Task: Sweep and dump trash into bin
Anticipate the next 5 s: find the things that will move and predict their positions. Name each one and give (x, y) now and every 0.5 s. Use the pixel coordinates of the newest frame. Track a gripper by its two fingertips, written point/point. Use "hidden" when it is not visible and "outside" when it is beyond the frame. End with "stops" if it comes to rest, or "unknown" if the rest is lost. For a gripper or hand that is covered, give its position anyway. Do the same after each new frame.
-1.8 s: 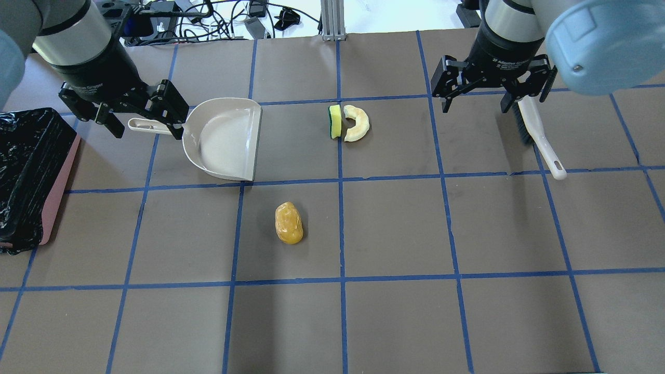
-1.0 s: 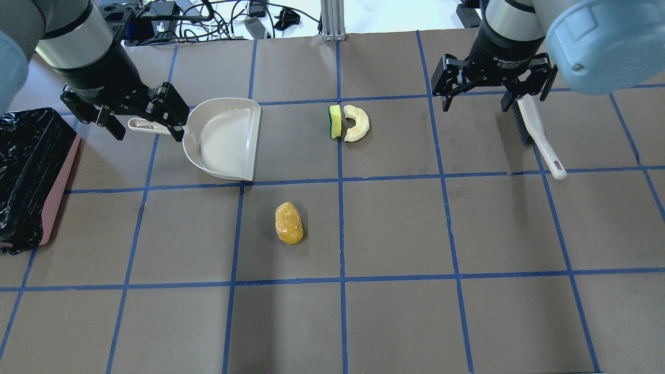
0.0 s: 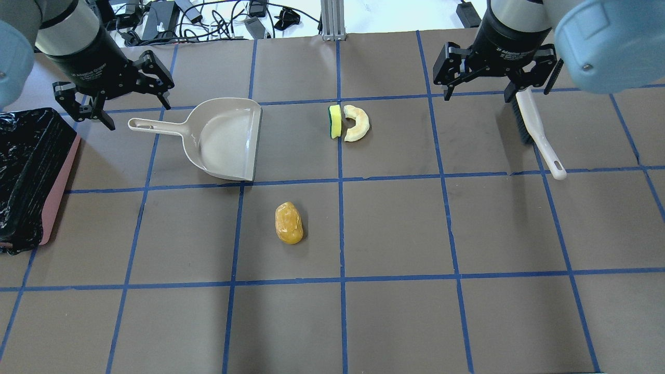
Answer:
robot's left gripper: (117, 127)/(167, 109) (113, 130)/(152, 97) (119, 117)/(141, 80) (132, 112)/(142, 81) (138, 122)/(145, 102) (149, 129)/(154, 111) (154, 130)/(158, 114) (157, 130)/(160, 115) (153, 138)/(159, 115) (155, 145)/(160, 124) (157, 138)/(159, 128)
robot's right gripper: (447, 97)/(503, 99) (445, 105)/(499, 107) (436, 124)/(485, 125) (475, 124)/(522, 121) (527, 131)/(569, 128) (535, 141)/(576, 139) (533, 165)/(573, 164) (534, 166)/(575, 164) (536, 166)/(564, 164) stops

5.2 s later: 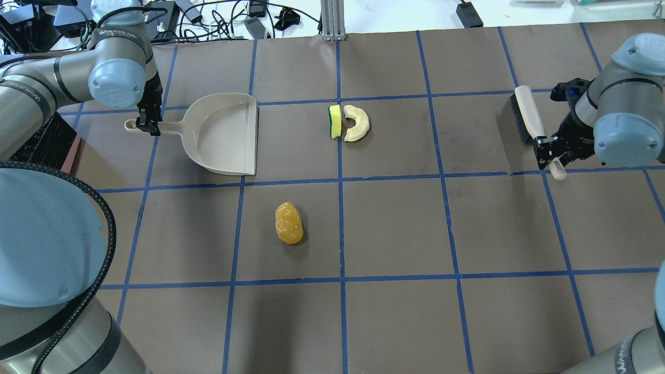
beige dustpan: (210, 133) (219, 112) (247, 103) (266, 108) (275, 112) (283, 127) (288, 129) (283, 125) (284, 123) (293, 122) (307, 121)
white hand brush with black bristles: (537, 130) (536, 130) (533, 123) (515, 113) (454, 119) (413, 131) (387, 136) (370, 141) (349, 150) (339, 152) (326, 151)
pale curved croissant piece: (357, 123) (357, 123) (357, 123) (357, 123) (357, 123) (357, 123) (357, 123) (354, 124) (341, 128) hidden hidden
robot's left gripper: (156, 131)/(158, 121) (168, 109)/(170, 99) (195, 103)/(196, 92) (215, 110)/(215, 99) (224, 114)/(224, 104) (232, 129)/(232, 120) (238, 132)/(239, 123) (231, 123)/(232, 113) (233, 125)/(233, 116) (248, 124)/(249, 114) (260, 122)/(261, 112)
robot's right gripper: (540, 166)/(557, 166) (540, 167)/(551, 167) (540, 161)/(551, 161) (521, 151)/(532, 150) (461, 155)/(472, 154) (411, 168)/(422, 168) (378, 175)/(389, 176) (369, 178)/(379, 179) (346, 189)/(357, 190) (329, 193)/(340, 195) (319, 188)/(330, 190)

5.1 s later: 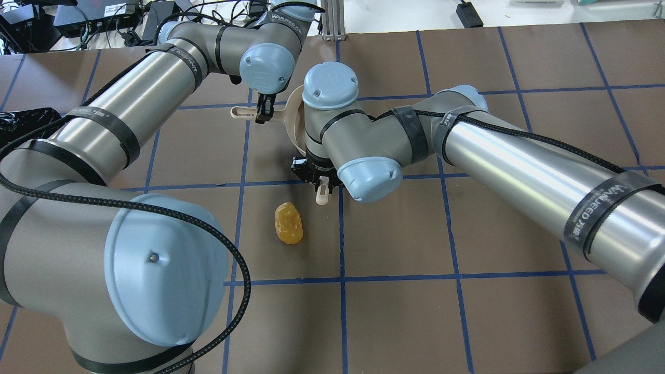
beige dustpan: (310, 121) (320, 120) (308, 114) (281, 107) (227, 128) (202, 159) (207, 188) (211, 217) (218, 231) (228, 233) (235, 230)
white hand brush with black bristles: (323, 151) (349, 140) (367, 138) (374, 146) (384, 171) (381, 195) (368, 211) (355, 228) (345, 237) (305, 243) (286, 242)
yellow and green sponge: hidden (327, 98) (317, 90) (291, 82) (237, 102) (213, 132) (218, 160) (222, 188) (228, 202) (238, 203) hidden
pale curved croissant piece: hidden (332, 105) (324, 99) (297, 91) (244, 111) (220, 141) (224, 170) (228, 199) (235, 212) (243, 213) (252, 207)
robot's left gripper: (263, 121)/(264, 111) (269, 121)/(271, 111) (259, 118)/(261, 108) (215, 107)/(218, 97) (154, 121)/(158, 111) (123, 164)/(127, 153) (127, 189)/(131, 177) (150, 224)/(153, 212) (163, 235)/(166, 222) (168, 236)/(170, 223) (175, 231)/(177, 218)
robot's right gripper: (322, 188)/(333, 189) (346, 179)/(358, 179) (365, 177)/(378, 177) (370, 193)/(383, 193) (378, 218)/(392, 219) (383, 250)/(397, 251) (366, 257)/(379, 259) (346, 267)/(359, 269) (326, 277)/(338, 279) (290, 284)/(302, 286) (266, 287)/(279, 289)

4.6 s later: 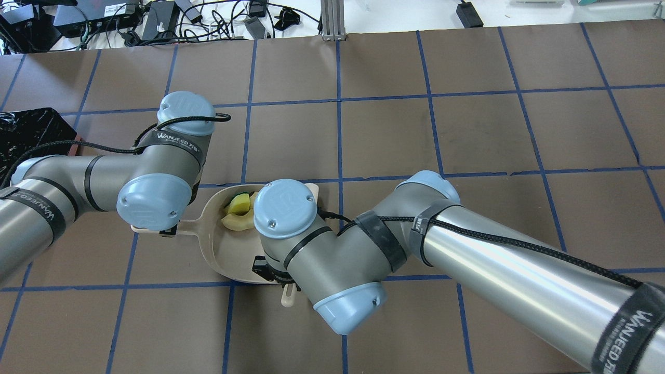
beige dustpan: (229, 233) (236, 230) (244, 225) (253, 217) (262, 209) (250, 187) (176, 156) (106, 142) (47, 137) (7, 139) (2, 143)
white hand brush with black bristles: (300, 243) (285, 242) (283, 234) (307, 212) (331, 191) (352, 171) (425, 136) (478, 117) (512, 109) (526, 115) (525, 124)
yellow and green sponge: (239, 204) hidden hidden hidden (274, 179) (260, 158) (183, 127) (113, 112) (54, 108) (11, 109) hidden
pale curved croissant piece: (244, 213) (252, 207) (261, 200) (270, 194) (278, 188) (267, 167) (193, 136) (124, 122) (67, 118) (21, 120) (2, 123)
orange-yellow potato-shaped lump: hidden hidden hidden hidden (268, 215) (253, 196) (173, 168) (99, 156) (39, 153) (3, 153) hidden
robot's left gripper: (168, 235)/(170, 223) (176, 230)/(178, 218) (195, 224)/(198, 212) (205, 218)/(209, 206) (206, 208)/(210, 196) (173, 172)/(177, 160) (104, 145)/(109, 133) (31, 141)/(38, 128) outside outside outside
robot's right gripper: (287, 285)/(299, 287) (265, 287)/(277, 289) (271, 277)/(284, 278) (303, 261)/(315, 260) (326, 237)/(339, 237) (366, 201)/(379, 201) (430, 173)/(443, 173) (504, 153)/(516, 152) (527, 145)/(539, 144) (532, 152)/(543, 152) (530, 160)/(541, 160)

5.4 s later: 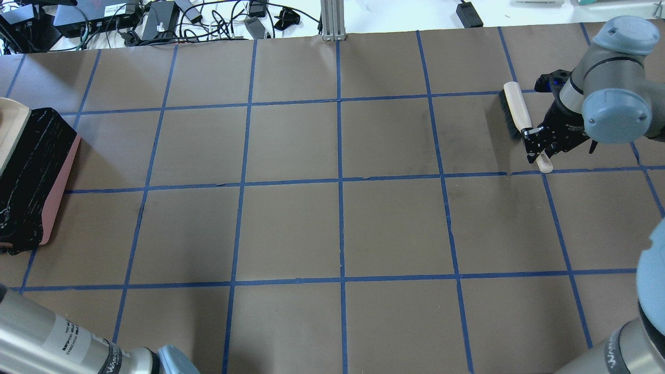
robot's right gripper: (531, 160)/(541, 160) (532, 159)/(543, 159) (531, 165)/(542, 165) (531, 164)/(542, 164) (531, 164)/(542, 164) (531, 164)/(542, 164) (531, 164)/(542, 164) (526, 163)/(548, 163) (522, 162)/(555, 161) (524, 154)/(564, 153) (532, 143)/(574, 141)

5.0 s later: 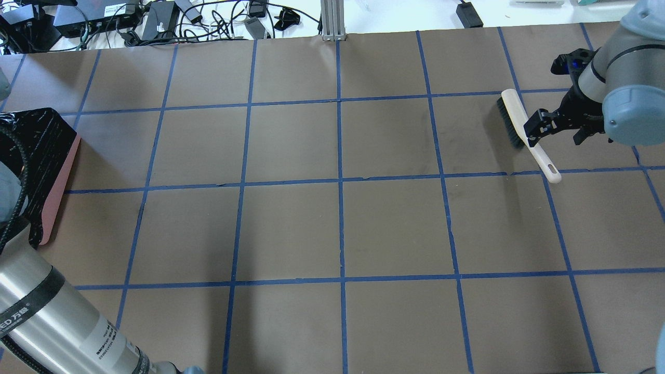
beige dustpan: hidden hidden hidden (6, 86) (53, 89) (102, 93) (139, 99) (168, 103) (187, 106) (196, 116) (204, 127)
robot's left gripper: outside outside outside outside outside (30, 70)/(37, 59) (73, 87)/(79, 77) (109, 101)/(112, 91) (136, 110)/(138, 100) (149, 125)/(152, 116) (150, 128)/(154, 118)
robot's right gripper: (531, 144)/(573, 142) (543, 139)/(590, 137) (523, 109)/(574, 110) (480, 97)/(532, 98) (468, 104)/(520, 105) (472, 106)/(526, 107) (475, 111)/(531, 112) (471, 117)/(526, 121) (468, 130)/(523, 134) (469, 117)/(524, 122) (473, 106)/(530, 112)

